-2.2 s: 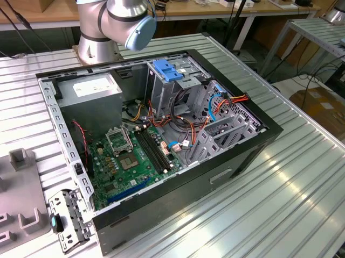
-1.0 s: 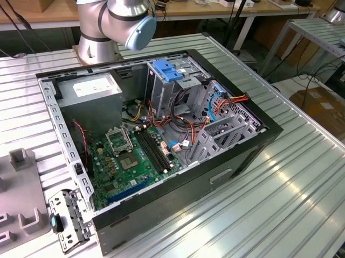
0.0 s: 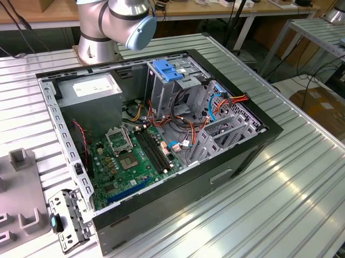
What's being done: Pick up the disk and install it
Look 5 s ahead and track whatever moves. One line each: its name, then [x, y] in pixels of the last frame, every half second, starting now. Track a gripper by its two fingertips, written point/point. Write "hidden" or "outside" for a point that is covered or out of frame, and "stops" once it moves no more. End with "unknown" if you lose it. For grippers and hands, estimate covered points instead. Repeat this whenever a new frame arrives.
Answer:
hard disk in blue caddy: hidden hidden hidden hidden hidden hidden hidden hidden [2, 97] [3, 91] [5, 82]

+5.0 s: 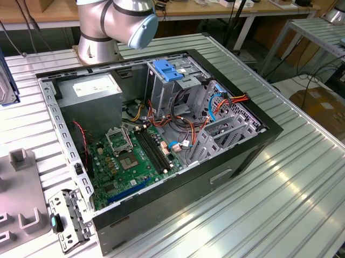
hard disk in blue caddy: [5, 82] [6, 78] [7, 71] [9, 62] [12, 55] [15, 53] [23, 52] [33, 51] [43, 50] [52, 49] [61, 48]
gripper: outside outside outside outside outside outside outside outside [13, 31]/[16, 41] [25, 30]/[29, 40] [36, 29]/[40, 39]

